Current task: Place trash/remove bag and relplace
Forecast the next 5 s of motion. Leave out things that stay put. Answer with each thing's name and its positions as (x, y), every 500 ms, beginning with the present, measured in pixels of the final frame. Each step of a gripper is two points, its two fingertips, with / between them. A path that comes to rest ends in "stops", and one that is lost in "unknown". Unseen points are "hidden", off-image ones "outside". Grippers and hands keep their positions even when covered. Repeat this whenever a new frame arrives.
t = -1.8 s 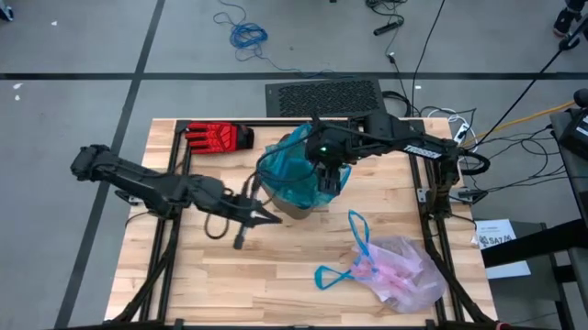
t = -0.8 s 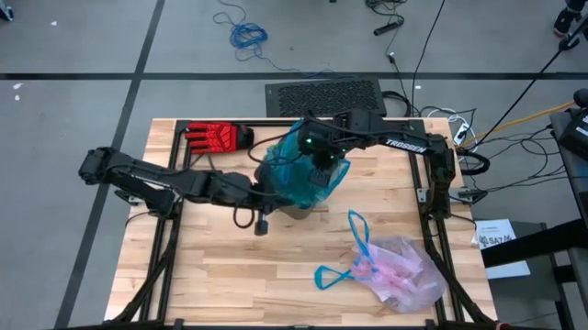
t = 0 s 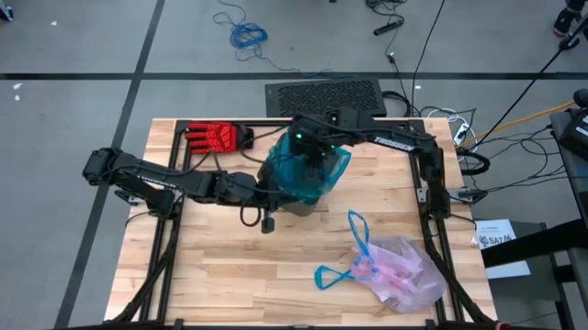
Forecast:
robot's left gripper: (296, 199)/(296, 199) (295, 198)/(295, 198) (293, 192)/(293, 192) (300, 193)/(300, 193) (301, 183)/(301, 183) (285, 182)/(285, 182) (276, 169)/(279, 178) (274, 151)/(282, 165) (272, 146)/(272, 147) (271, 145)/(271, 145) (269, 141)/(269, 141)
robot's right gripper: (305, 163)/(306, 154) (302, 171)/(303, 162) (301, 148)/(301, 148) (295, 138)/(295, 138) (298, 144)/(298, 144) (297, 158)/(297, 158) (296, 162)/(296, 162) (294, 161)/(294, 161) (299, 170)/(299, 170) (296, 187)/(296, 187) (300, 177)/(301, 169)

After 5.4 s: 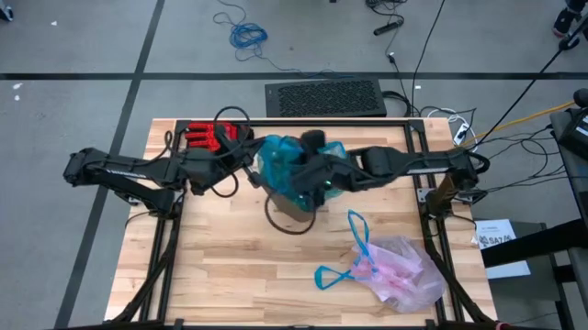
robot's left gripper: (266, 138)/(266, 138) (261, 136)/(261, 136) (261, 137)/(261, 137) (258, 135)/(258, 135) (257, 137)/(257, 137) (258, 145)/(258, 145) (263, 152)/(263, 152) (261, 163)/(261, 163) (261, 170)/(261, 170) (259, 179)/(259, 179) (259, 168)/(263, 177)
robot's right gripper: (291, 171)/(291, 162) (287, 150)/(287, 150) (267, 131)/(267, 131) (273, 143)/(273, 143) (292, 170)/(292, 170) (295, 174)/(295, 174) (294, 180)/(294, 180) (288, 176)/(288, 176) stops

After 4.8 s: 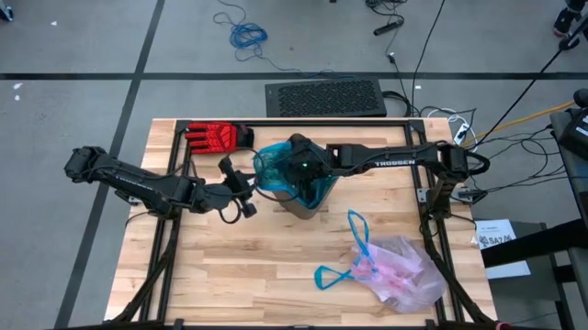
robot's left gripper: (260, 174)/(262, 179) (251, 164)/(255, 173) (250, 160)/(255, 169) (251, 160)/(255, 171) (274, 187)/(275, 194) (273, 184)/(274, 193) (276, 182)/(277, 194) (280, 203)/(280, 203) (284, 206)/(284, 206) (278, 195)/(279, 205) (278, 205)/(278, 215)

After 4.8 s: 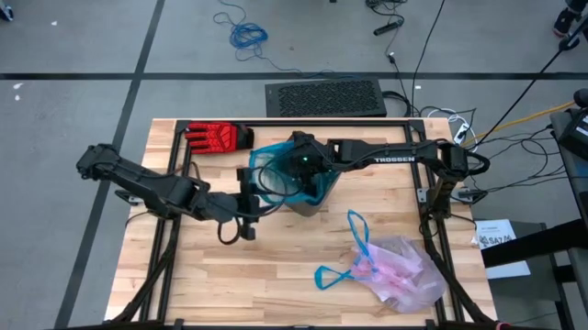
blue trash bag: (290, 173) (290, 176) (290, 176) (290, 180) (292, 182) (293, 182) (293, 182) (294, 182) (293, 182) (295, 183) (298, 184)
robot's left gripper: (275, 193)/(275, 204) (282, 210)/(281, 221) (258, 166)/(261, 178) (260, 149)/(263, 160) (270, 149)/(271, 157) (271, 150)/(271, 150) (271, 150)/(271, 150) (271, 150)/(271, 150) (271, 150)/(271, 150) (271, 151)/(271, 151) (274, 155)/(274, 155)
robot's right gripper: (290, 168)/(290, 168) (290, 168)/(290, 168) (291, 169)/(291, 169) (289, 175)/(289, 175) (287, 182)/(287, 182) (295, 172)/(296, 166) (297, 188)/(296, 172) (310, 219)/(307, 204) (313, 217)/(311, 204) (315, 223)/(315, 223) (315, 227)/(315, 227)

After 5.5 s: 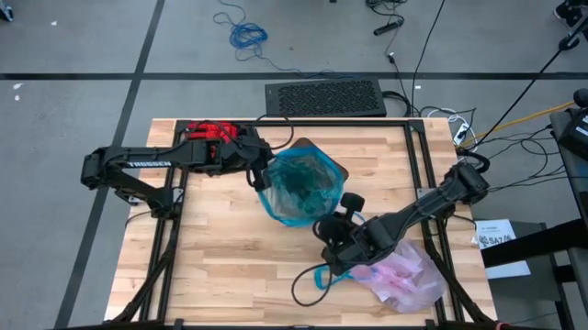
blue trash bag: (300, 186) (303, 186) (303, 186) (302, 186) (301, 186) (303, 184) (302, 187) (298, 190) (293, 194) stops
gray trash bin: (306, 181) (306, 181) (306, 181) (306, 181) (306, 181) (306, 181) (306, 181) (303, 184) (300, 188) stops
robot's right gripper: (324, 216)/(324, 216) (329, 232)/(333, 221) (348, 184)/(361, 171) (340, 174)/(348, 166) (338, 183)/(349, 172) (352, 168)/(353, 167) (357, 173)/(357, 173) (348, 187)/(348, 187) (338, 200)/(338, 200) (348, 194)/(355, 187) (324, 177)/(330, 164)

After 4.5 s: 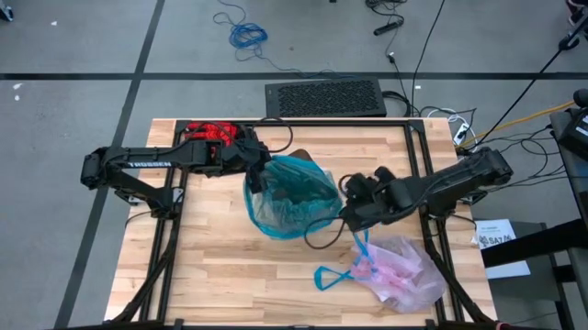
blue trash bag: (291, 196) (290, 197) (291, 198) (291, 198) (293, 197) (295, 201) (301, 205) (302, 207) (303, 209) (307, 209) (310, 210)
gray trash bin: (298, 190) (298, 190) (298, 191) (297, 191) (298, 191) (299, 194) (302, 198) (303, 201) (305, 203) (308, 205) (310, 206)
robot's left gripper: (269, 158)/(269, 158) (271, 159)/(271, 159) (270, 160)/(270, 160) (270, 160)/(270, 160) (272, 166)/(272, 166) (272, 172)/(272, 172) (272, 183)/(272, 183) (271, 183)/(271, 188) (253, 180)/(254, 192) (263, 205)/(263, 217) (266, 214)/(266, 218)
robot's right gripper: (348, 194)/(355, 187) (324, 177)/(330, 164) (311, 172)/(315, 159) (308, 157)/(308, 156) (312, 151)/(312, 151) (312, 156)/(312, 156) (311, 158)/(311, 158) (314, 159)/(314, 159) (314, 160)/(314, 160) (313, 161)/(313, 161) (315, 168)/(315, 168)

